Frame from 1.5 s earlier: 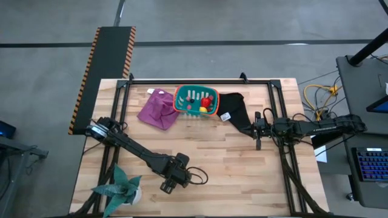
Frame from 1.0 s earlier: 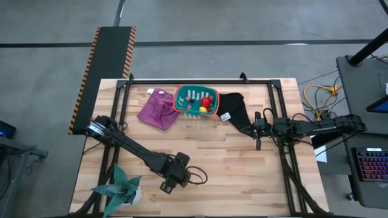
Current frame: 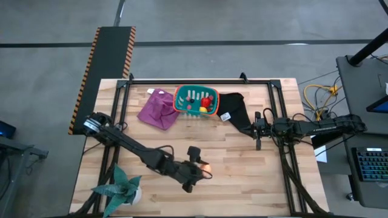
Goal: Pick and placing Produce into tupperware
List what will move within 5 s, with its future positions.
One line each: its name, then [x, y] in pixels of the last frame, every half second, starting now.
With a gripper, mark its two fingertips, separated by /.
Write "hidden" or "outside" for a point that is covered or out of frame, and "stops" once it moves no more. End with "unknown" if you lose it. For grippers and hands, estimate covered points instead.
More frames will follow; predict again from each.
peach-colored round produce: [206, 170] [199, 159] [192, 148] [169, 119] [170, 99] [181, 95] [189, 94] [193, 94] [194, 95] stops
robot's left gripper: [208, 163]/[206, 174] [209, 158]/[209, 169] [194, 141]/[195, 151] [168, 112]/[172, 122] [168, 93]/[174, 101] [181, 87]/[186, 95] [190, 87]/[195, 94] [193, 89]/[199, 95] [190, 91]/[196, 97] stops

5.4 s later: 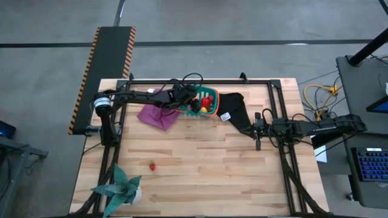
robot's left gripper: [190, 91]/[197, 97] [192, 92]/[198, 99] [196, 90]/[201, 101] [171, 100]/[176, 115] [168, 102]/[173, 117] [174, 125]/[173, 140] [162, 148]/[157, 161] [154, 136]/[156, 147] [146, 144]/[153, 153] [149, 152]/[158, 159] [150, 157]/[161, 161]

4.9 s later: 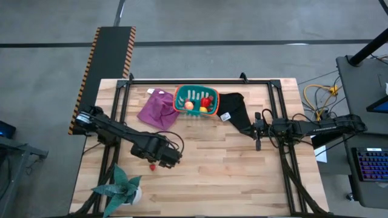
red strawberry: [152, 166] [152, 166] hidden hidden hidden hidden hidden hidden hidden [198, 137] [199, 120]
robot's left gripper: [150, 156]/[161, 161] [149, 163]/[160, 165] [150, 168]/[161, 168] [146, 167]/[157, 168] [148, 167]/[159, 168] [150, 167]/[158, 168] [151, 166]/[156, 167] [152, 164]/[157, 165] [167, 149]/[171, 150] [189, 137]/[192, 140] [196, 117]/[199, 121]

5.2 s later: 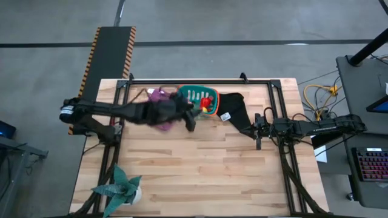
red strawberry: [200, 109] [196, 89] hidden hidden hidden hidden [197, 104] stops
robot's left gripper: [197, 104]/[199, 107] [194, 86]/[197, 88] [193, 89]/[196, 91] [193, 93]/[196, 95] [194, 95]/[199, 98] [217, 94]/[218, 101] [210, 95]/[210, 104] [193, 96]/[193, 105] [179, 103]/[179, 112] [162, 106]/[164, 114] [156, 115]/[157, 123]
robot's right gripper: [239, 131]/[239, 131] [239, 131]/[239, 131] [239, 131]/[239, 131] [239, 131]/[239, 131] [239, 131]/[239, 131] [239, 131]/[239, 131] [243, 126]/[243, 126] [249, 127]/[249, 127] [245, 128]/[245, 128] [245, 125]/[245, 125] [245, 124]/[245, 124]

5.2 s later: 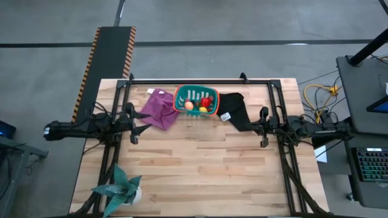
robot's left gripper: [152, 116]/[153, 124] [153, 129]/[153, 131] stops

